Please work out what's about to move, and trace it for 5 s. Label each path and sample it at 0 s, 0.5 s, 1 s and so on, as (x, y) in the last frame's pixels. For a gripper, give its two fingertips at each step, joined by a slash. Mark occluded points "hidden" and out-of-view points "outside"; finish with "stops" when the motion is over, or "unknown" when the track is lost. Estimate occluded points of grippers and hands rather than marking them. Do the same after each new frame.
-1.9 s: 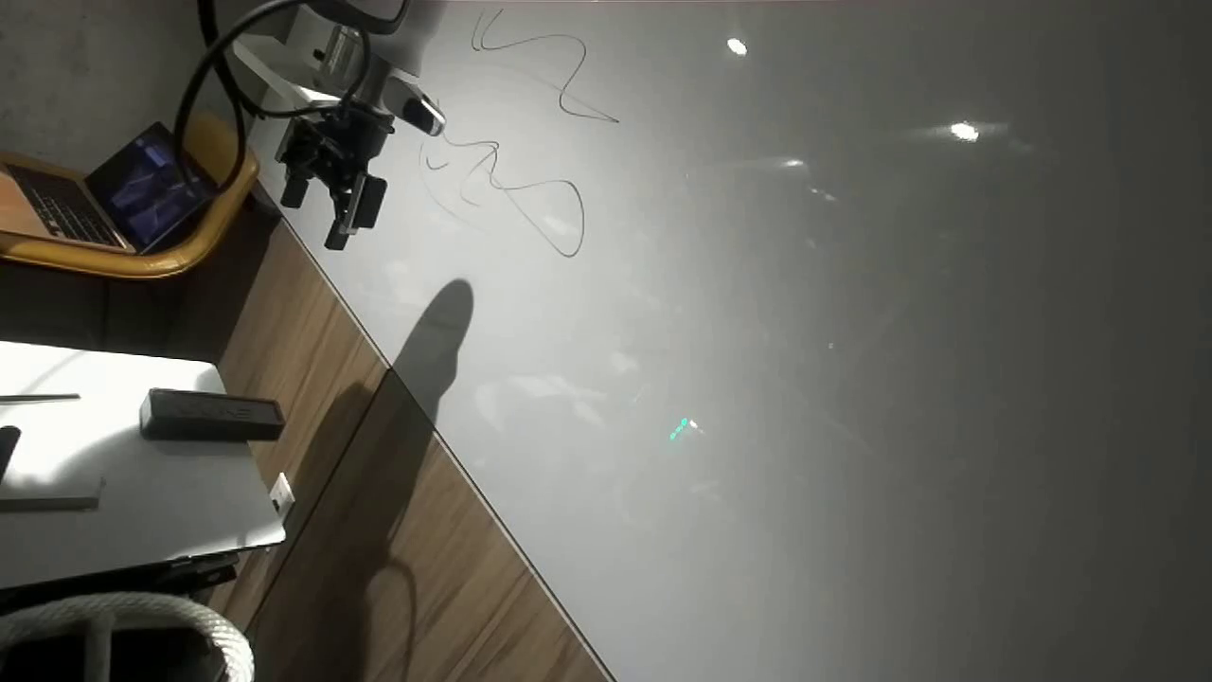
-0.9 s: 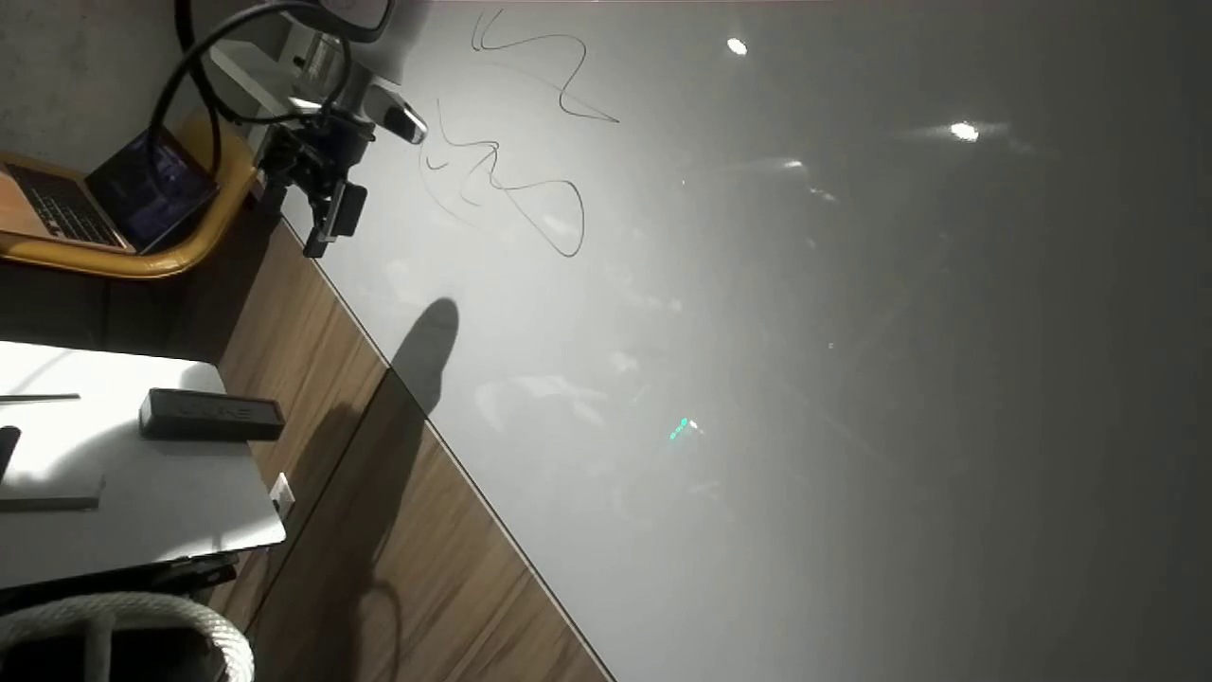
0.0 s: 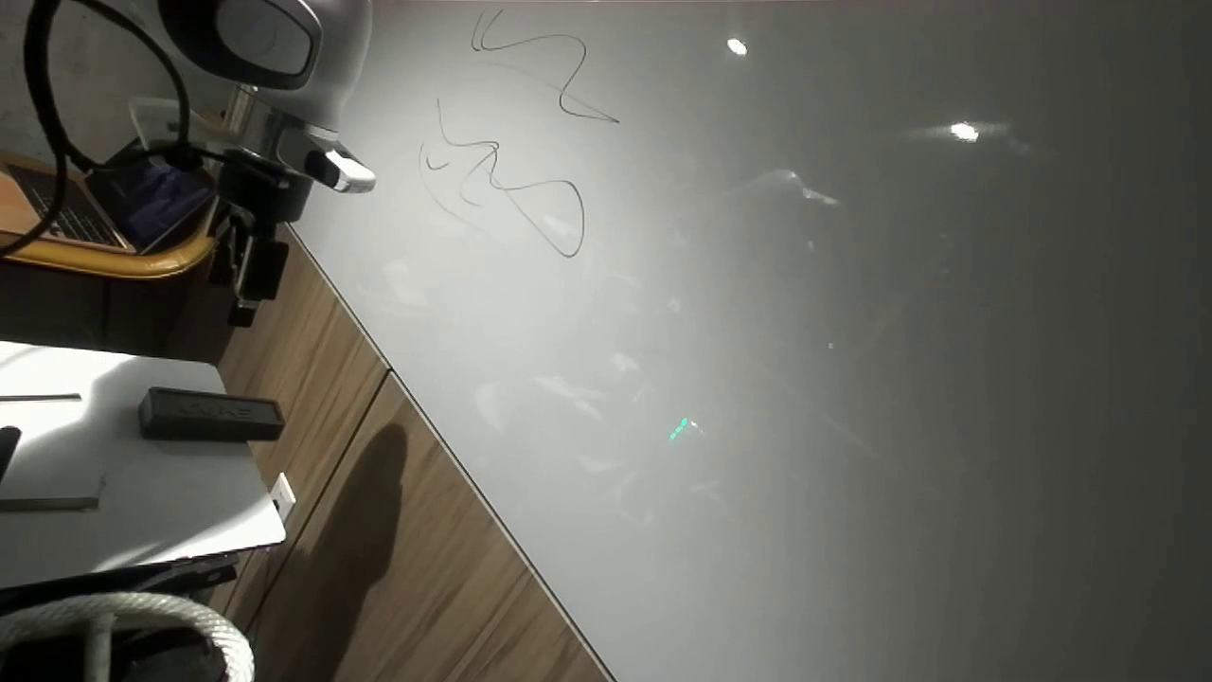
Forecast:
gripper: (238, 323)/(218, 286) (227, 369)/(215, 327) (205, 404)/(191, 359) (200, 422)/(184, 376) (204, 420)/(184, 375) (202, 423)/(182, 378) (190, 428)/(173, 390) (184, 424)/(172, 397) (186, 421)/(168, 384) (196, 415)/(176, 376) (206, 410)/(185, 371)

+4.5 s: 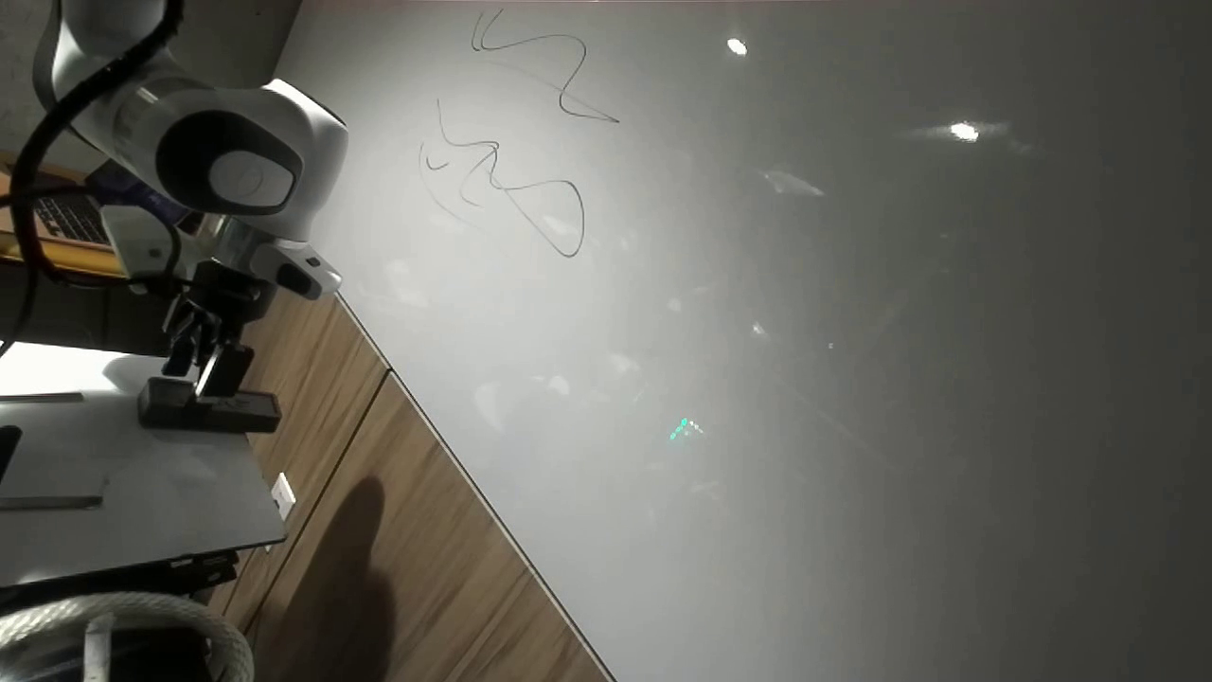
black whiteboard eraser: (208, 407) (208, 407) (209, 406) (215, 396) (241, 340) (297, 218) (379, 127) (466, 47) (472, 41) (454, 52) (446, 59)
gripper: (194, 416)/(174, 378) (206, 410)/(185, 371) (192, 419)/(172, 378) (192, 409)/(178, 383) (222, 358)/(203, 335) (288, 225)/(261, 209) (377, 126)/(347, 118) (471, 50)/(441, 49) (485, 48)/(456, 47) (468, 72)/(441, 70) (456, 76)/(429, 75)

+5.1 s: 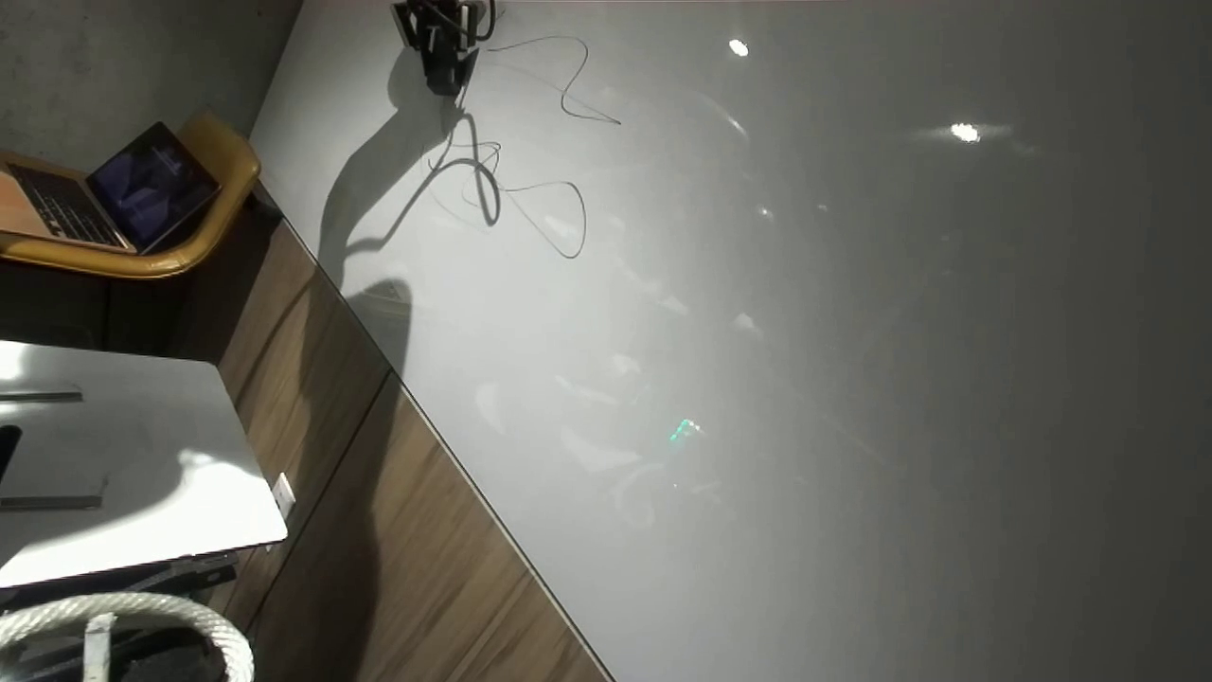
black whiteboard eraser: (445, 61) (500, 54) (555, 87) (610, 123) (589, 148) (532, 107) (500, 66) (490, 48) (497, 57) (560, 72) (585, 73)
gripper: (461, 77)/(434, 77) (517, 67)/(489, 68) (556, 85)/(527, 88) (631, 135)/(598, 138) (607, 168)/(576, 167) (550, 133)/(520, 133) (529, 56)/(497, 59) (485, 54)/(454, 57) (512, 68)/(482, 72) (592, 85)/(558, 93) (607, 82)/(572, 91)

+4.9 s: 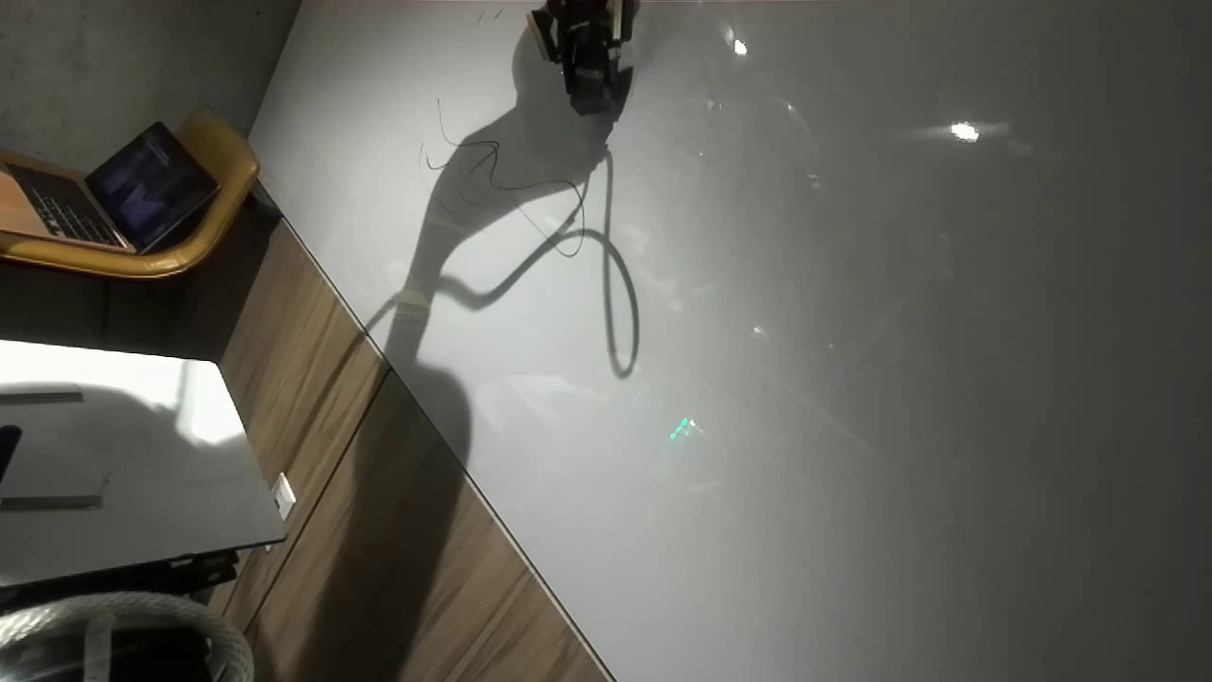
black whiteboard eraser: (589, 76) (573, 66) (556, 63) (541, 63) (558, 66) (575, 70) (542, 81) (506, 64) (482, 54) stops
gripper: (612, 84)/(577, 93) (588, 78)/(554, 87) (592, 57)/(559, 69) (560, 72)/(528, 81) (578, 63)/(545, 74) (661, 45)/(624, 59) (562, 97)/(529, 98) (491, 86)/(460, 84) (507, 65)/(477, 64) (491, 80)/(463, 78) (492, 67)/(464, 66)

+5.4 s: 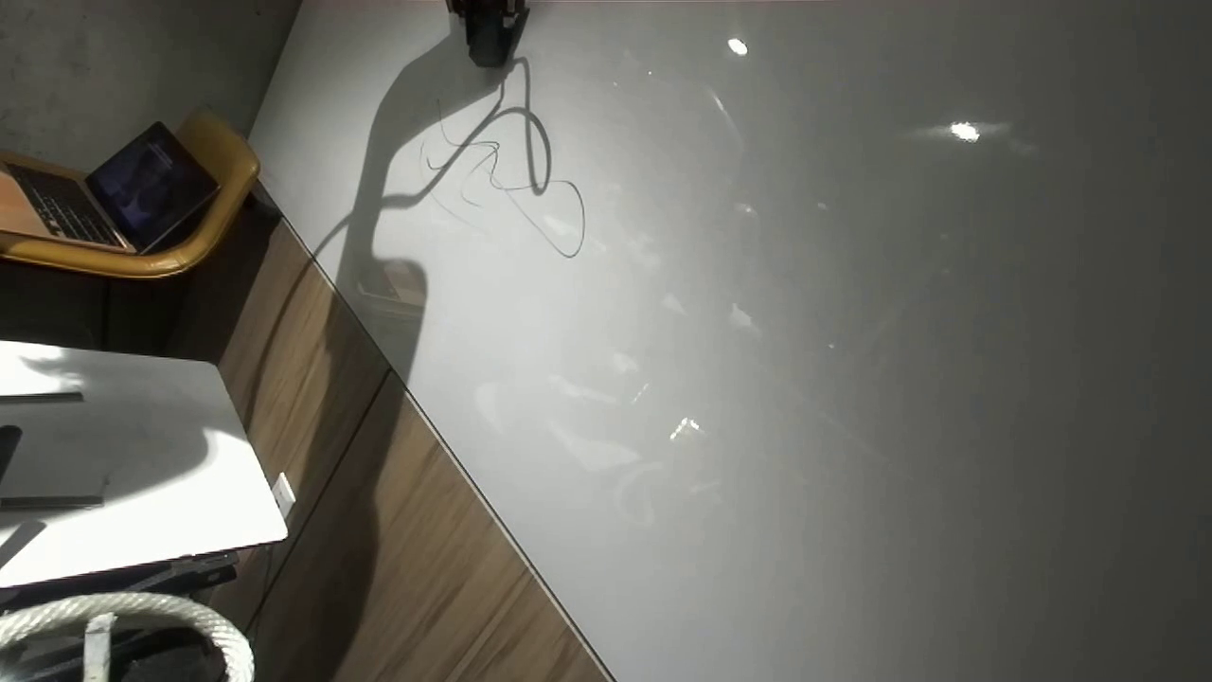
black whiteboard eraser: (489, 32) (483, 33) (478, 33) (473, 33) (469, 19) hidden hidden hidden hidden (497, 7) (484, 22)
gripper: (505, 46)/(476, 47) (490, 40)/(462, 41) (477, 52)/(450, 55) (490, 45)/(462, 49) (486, 33)/(459, 37) outside/(467, 3) outside outside outside (517, 1)/(490, 4) (501, 39)/(474, 41)

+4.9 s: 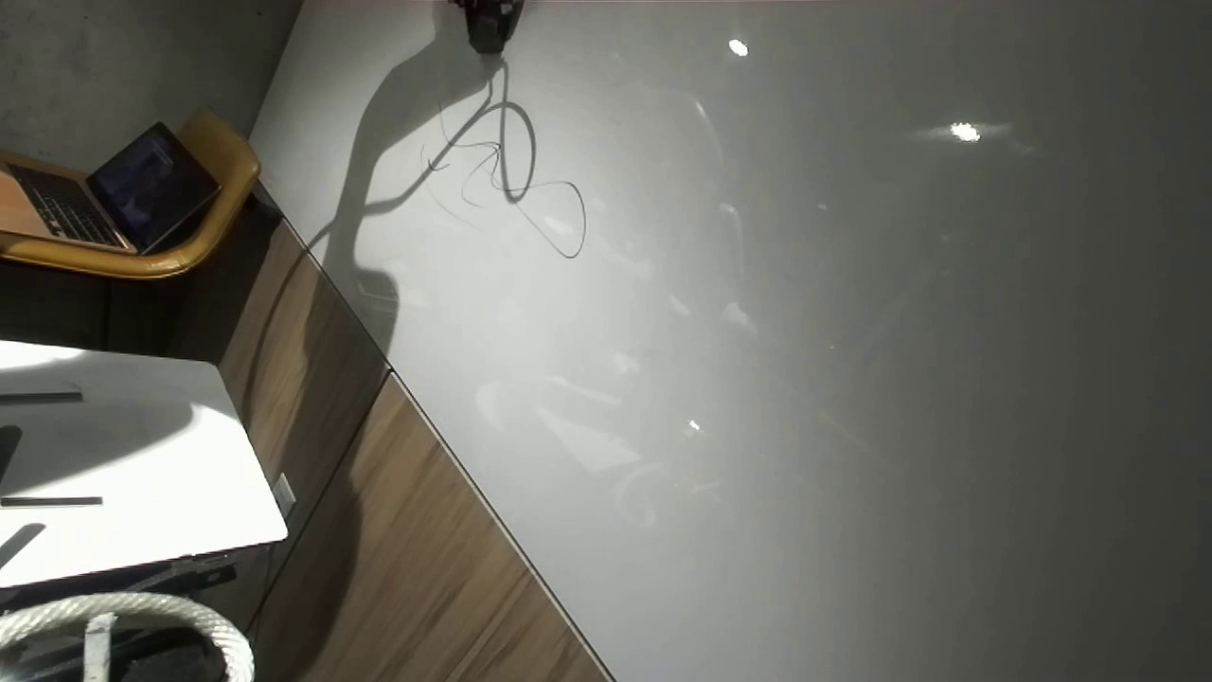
black whiteboard eraser: (487, 19) (467, 40) (462, 39) (464, 20) (485, 2) hidden (494, 0) (477, 1) (460, 2) (467, 1) (473, 0)
gripper: (504, 34)/(477, 37) (484, 58)/(458, 60) (479, 58)/(452, 60) (481, 29)/(453, 32) outside outside outside (485, 6)/(457, 12) outside/(450, 5) outside outside

